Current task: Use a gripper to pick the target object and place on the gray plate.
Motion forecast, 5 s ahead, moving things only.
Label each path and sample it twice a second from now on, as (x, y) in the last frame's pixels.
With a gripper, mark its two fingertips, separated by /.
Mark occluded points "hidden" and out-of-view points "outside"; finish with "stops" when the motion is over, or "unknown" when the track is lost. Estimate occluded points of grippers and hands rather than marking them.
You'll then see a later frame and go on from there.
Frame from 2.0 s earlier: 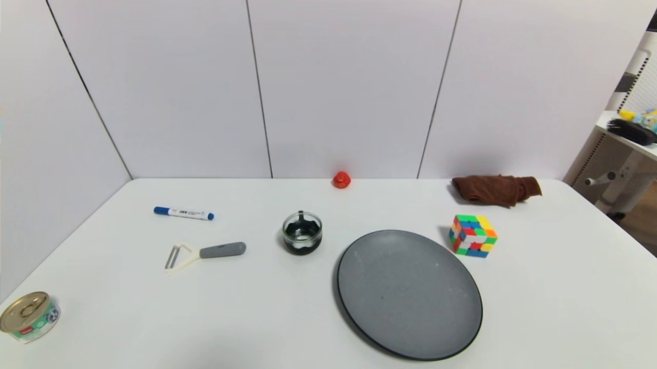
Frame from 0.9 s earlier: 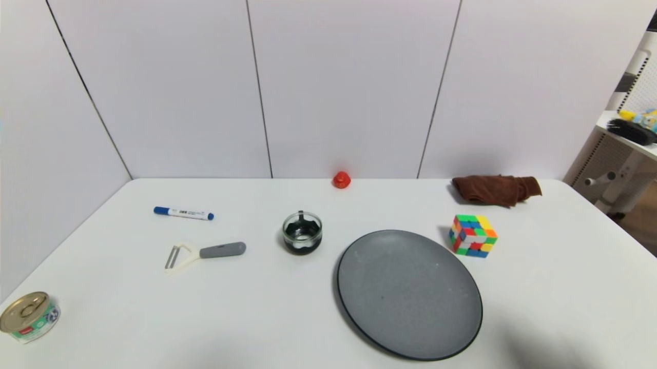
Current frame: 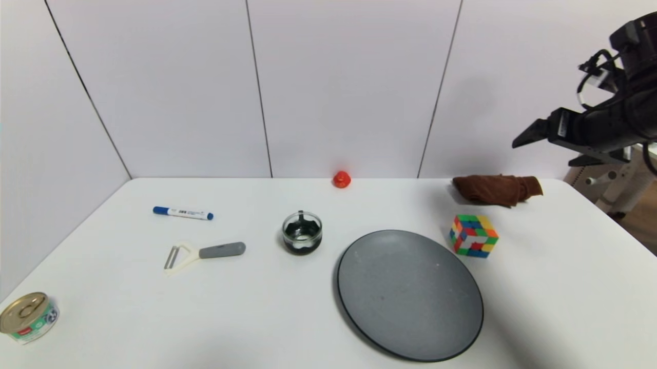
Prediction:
robot's right gripper: (516, 139)/(573, 154) (491, 158)/(545, 167) (482, 163)/(532, 174) (483, 146)/(527, 162) (488, 153)/(533, 169) (496, 164)/(542, 181) (494, 171)/(539, 191) (489, 172)/(530, 194) (485, 172)/(524, 194) (482, 173)/(521, 195) (489, 179)/(513, 193)

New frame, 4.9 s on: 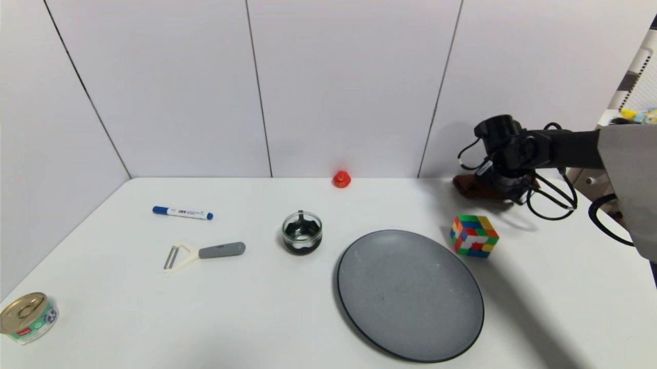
brown cloth: (495, 188) (494, 188) (496, 180) (490, 169) (463, 172) (437, 244) (394, 251) (378, 246) (388, 257) (403, 273) (410, 281)
robot's right gripper: (486, 176)/(517, 194) (498, 186)/(503, 189) (501, 176)/(506, 179) (505, 152)/(511, 155) (470, 141)/(477, 145) (435, 220)/(442, 223) (392, 221)/(398, 224) (353, 207)/(358, 210) (382, 229)/(387, 232) (407, 254)/(412, 256) (417, 271)/(422, 271)

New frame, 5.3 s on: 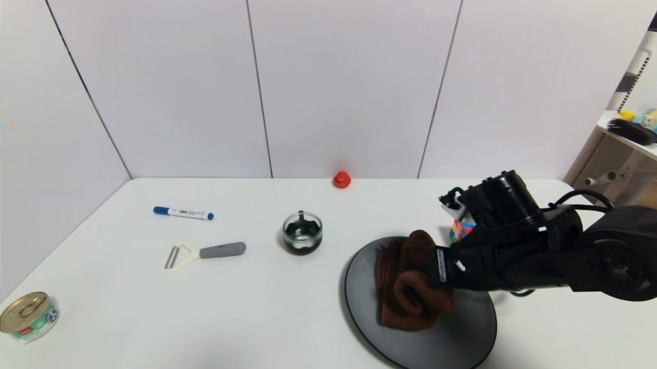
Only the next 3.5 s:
robot's right gripper: (418, 272)/(424, 272) (408, 265)/(438, 267) (431, 235)/(473, 240) (556, 230)/(607, 230) outside outside outside outside

